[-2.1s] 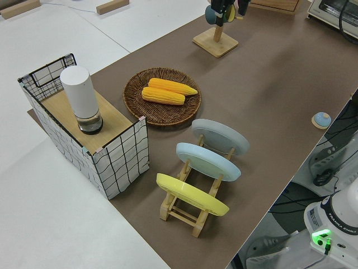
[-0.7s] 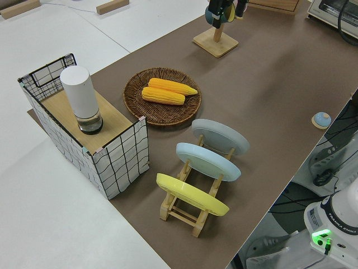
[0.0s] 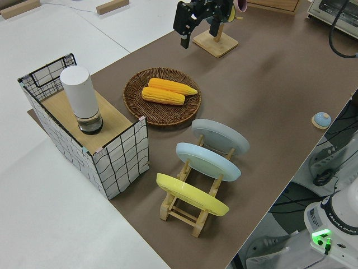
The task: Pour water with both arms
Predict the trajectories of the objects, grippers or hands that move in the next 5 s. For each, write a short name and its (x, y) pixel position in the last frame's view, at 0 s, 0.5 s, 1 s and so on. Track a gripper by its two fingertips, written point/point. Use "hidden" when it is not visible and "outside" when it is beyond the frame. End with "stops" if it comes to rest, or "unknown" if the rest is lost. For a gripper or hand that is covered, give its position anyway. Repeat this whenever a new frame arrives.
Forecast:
white and clear water bottle: (82, 100) (82, 100) (82, 100) (82, 100) (82, 100) (82, 100) (82, 100) (82, 100) (82, 99) (81, 98) (80, 93)
robot's left gripper: (213, 35)/(186, 45) (184, 61)/(152, 73) (160, 93)/(122, 106) (131, 101)/(94, 119) (106, 89)/(71, 109) (97, 88)/(65, 109) (98, 90)/(69, 111) (99, 90)/(70, 111) (98, 93)/(70, 113) (91, 95)/(73, 108) (90, 91)/(72, 104)
robot's right gripper: outside outside outside/(256, 4) outside/(244, 5) outside/(240, 1) outside outside outside outside outside outside

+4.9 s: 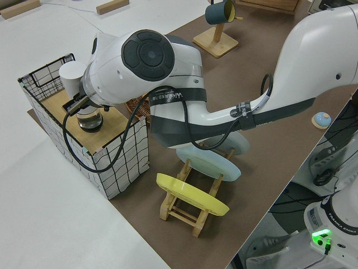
white and clear water bottle: (81, 97) (78, 81) (78, 66) (90, 54) (113, 42) (144, 36) (176, 39) (205, 48) (214, 52) (224, 56) (241, 58)
pink mug: hidden (278, 0) (287, 7) (288, 23) (273, 48) (262, 67) (254, 78) (248, 81) stops
robot's left gripper: (91, 93)/(73, 106) (88, 79)/(69, 92) (89, 63)/(69, 77) (95, 47)/(75, 62) (120, 37)/(102, 51) (156, 34)/(141, 46) (193, 39)/(181, 50) (211, 49)/(201, 59) (222, 54)/(213, 64) (233, 58)/(224, 68) (253, 54)/(244, 63)
robot's right gripper: outside outside outside (300, 21)/(300, 21) (286, 44)/(285, 45) (270, 67)/(269, 67) (264, 75)/(263, 75) (259, 75)/(257, 75) (262, 71)/(249, 72) (274, 42)/(257, 41) outside/(284, 0)

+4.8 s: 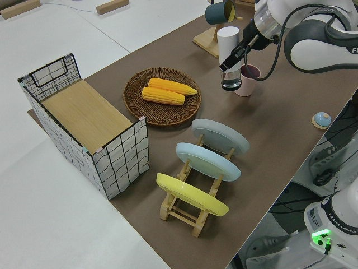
white and clear water bottle: (230, 59) (258, 57) (266, 60) (270, 64) (274, 68) (274, 70) (274, 72) (274, 74) stops
robot's left gripper: (243, 56)/(234, 66) (265, 57)/(256, 66) (272, 61)/(264, 69) (277, 63)/(269, 71) (276, 69)/(268, 77) (275, 71)/(267, 80) (276, 70)/(267, 78) (277, 75)/(268, 82) stops
robot's right gripper: (288, 16)/(272, 16) outside outside outside outside outside outside outside stops

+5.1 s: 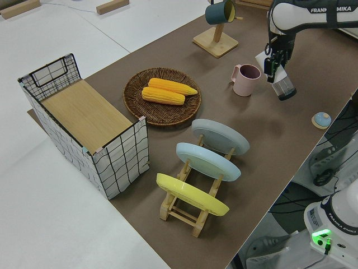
white and clear water bottle: (276, 75) (276, 74) (277, 72) (277, 71) (276, 71) (276, 72) (263, 67) (239, 57) (206, 37) (171, 33) (134, 36)
robot's left gripper: (279, 74)/(271, 82) (280, 75)/(272, 82) (281, 71)/(273, 79) (281, 71)/(273, 79) (278, 69)/(270, 77) (279, 73)/(271, 81) (266, 67)/(258, 75) (233, 54)/(225, 63) (198, 31)/(189, 40) (157, 14)/(145, 23) (127, 28)/(112, 39)

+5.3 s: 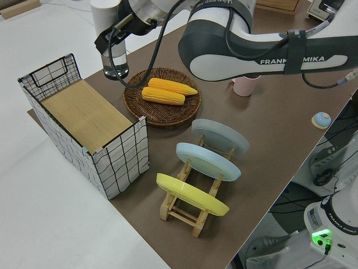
white and clear water bottle: (110, 37) (96, 68) (91, 83) (89, 95) (86, 99) (84, 101) stops
robot's left gripper: (113, 43)/(95, 56) (105, 64)/(84, 77) (102, 80)/(83, 94) (97, 95)/(79, 109) (94, 97)/(76, 111) (94, 97)/(76, 111) (97, 88)/(69, 109) (103, 85)/(72, 104) (121, 94)/(88, 115) (160, 64)/(132, 86) (202, 35)/(180, 53)

